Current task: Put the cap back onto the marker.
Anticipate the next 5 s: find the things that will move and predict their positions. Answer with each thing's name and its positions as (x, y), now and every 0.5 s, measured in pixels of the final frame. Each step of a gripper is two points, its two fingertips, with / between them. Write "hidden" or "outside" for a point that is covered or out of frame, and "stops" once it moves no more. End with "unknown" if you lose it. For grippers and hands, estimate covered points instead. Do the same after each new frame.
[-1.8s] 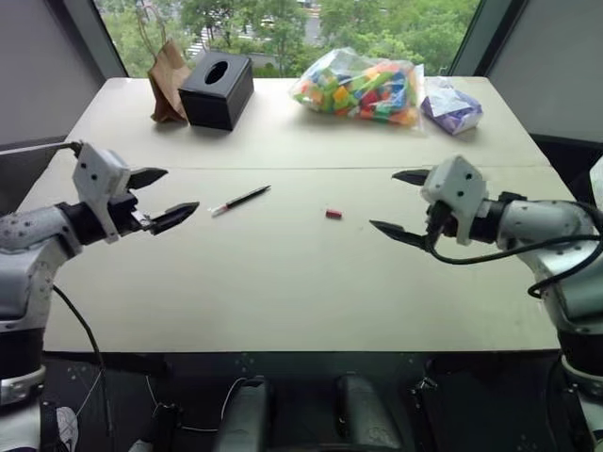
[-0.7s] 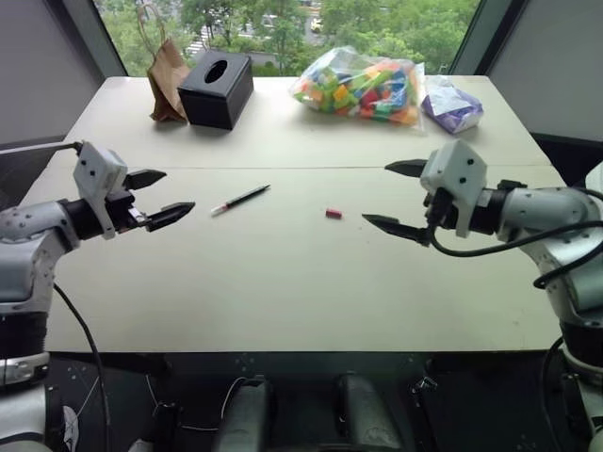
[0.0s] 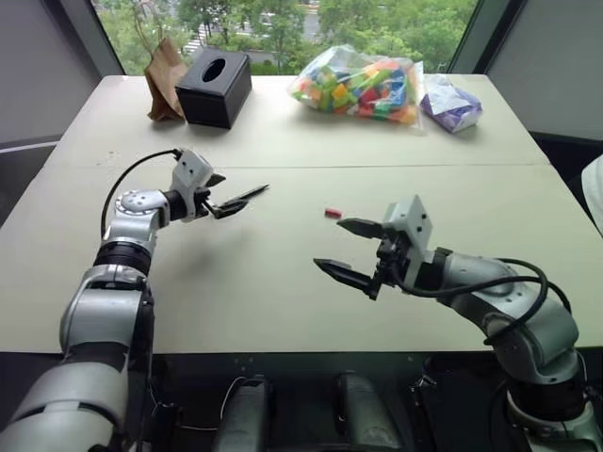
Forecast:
black marker: (240, 201) (240, 201) (241, 199) (245, 197) (236, 204) (224, 213) (220, 215) (221, 213) (241, 217) (257, 221) (260, 221)
red marker cap: (334, 214) (334, 214) (334, 214) (331, 213) (327, 213) (327, 213) (327, 213) (323, 213) (330, 216) (330, 218) (319, 218)
left gripper: (226, 178)/(249, 201) (226, 184)/(248, 206) (231, 191)/(246, 206) (242, 195)/(245, 200) (231, 203)/(233, 209) (219, 211)/(221, 218) (214, 214)/(216, 221) (216, 212)/(217, 219) (235, 215)/(236, 222) (251, 219)/(252, 225) (254, 219)/(255, 226)
right gripper: (335, 222)/(313, 260) (342, 216)/(317, 253) (349, 211)/(321, 248) (356, 201)/(329, 237) (352, 183)/(334, 217) (340, 192)/(323, 220) (334, 200)/(320, 221) (327, 207)/(320, 218) (331, 212)/(329, 219) (331, 214)/(329, 221) (320, 213)/(318, 221)

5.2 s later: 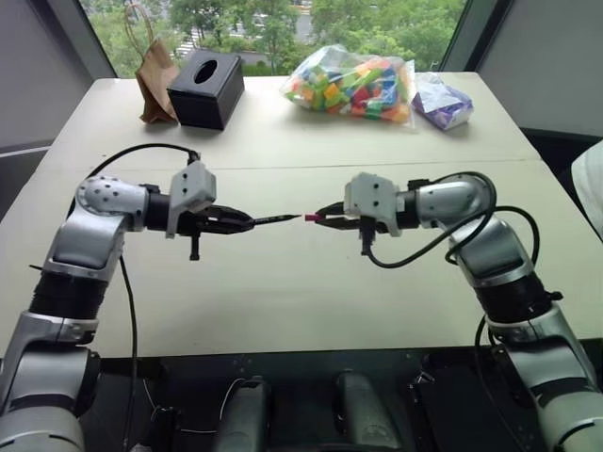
red marker cap: (315, 218) (312, 216) (313, 213) (314, 213) (316, 217) (314, 216) (316, 214) (314, 216) (311, 216) (304, 218) (303, 223)

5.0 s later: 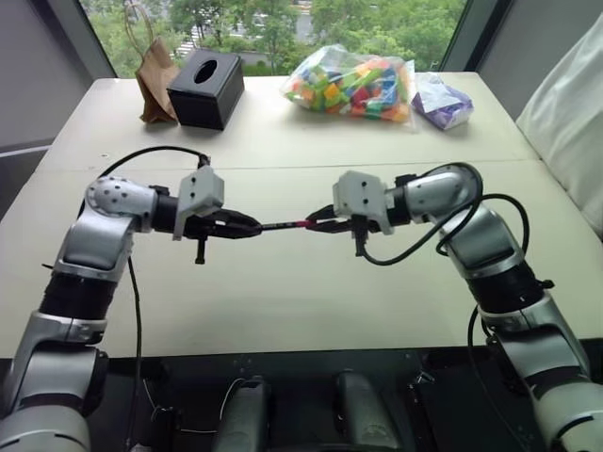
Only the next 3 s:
black marker: (267, 227) (270, 223) (277, 227) (231, 207) (183, 226) (183, 251) (184, 252)
red marker cap: (303, 223) (308, 220) (318, 221) (257, 188) (196, 200) (193, 225) (194, 226)
left gripper: (261, 224)/(262, 232) (264, 220)/(265, 228) (271, 224)/(272, 232) (225, 209)/(228, 215) (179, 231)/(185, 234) (174, 255)/(188, 257) (158, 256)/(201, 257)
right gripper: (306, 218)/(305, 227) (310, 215)/(309, 224) (299, 215)/(301, 237) (321, 196)/(315, 236) (330, 178)/(318, 221) (331, 180)/(320, 223) (334, 194)/(329, 239)

